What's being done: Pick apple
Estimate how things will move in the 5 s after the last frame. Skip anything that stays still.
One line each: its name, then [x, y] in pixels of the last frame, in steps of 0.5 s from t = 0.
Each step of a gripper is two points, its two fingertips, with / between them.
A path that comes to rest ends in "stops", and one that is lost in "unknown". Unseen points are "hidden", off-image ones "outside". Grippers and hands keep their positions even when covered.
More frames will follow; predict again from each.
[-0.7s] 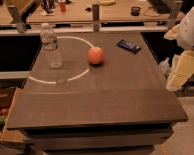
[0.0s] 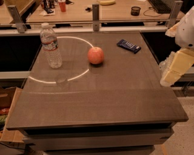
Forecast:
robot gripper: [164, 84]/[166, 34] [153, 77]/[165, 35] [142, 70]/[163, 36] [130, 66]/[148, 37] [120, 65]/[135, 38] [116, 64]/[130, 37] [114, 64]/[128, 38] [107, 65]/[121, 40] [100, 66]/[115, 41] [95, 67]/[108, 42] [91, 68]/[102, 43]

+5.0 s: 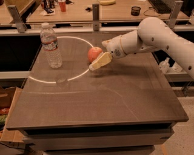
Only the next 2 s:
red apple: [96, 56] [95, 55] [94, 55] [94, 48] [93, 37]
robot gripper: [91, 68]/[102, 43] [89, 65]/[97, 45] [87, 61]/[92, 47] [86, 54]/[91, 41] [85, 43]/[92, 30]

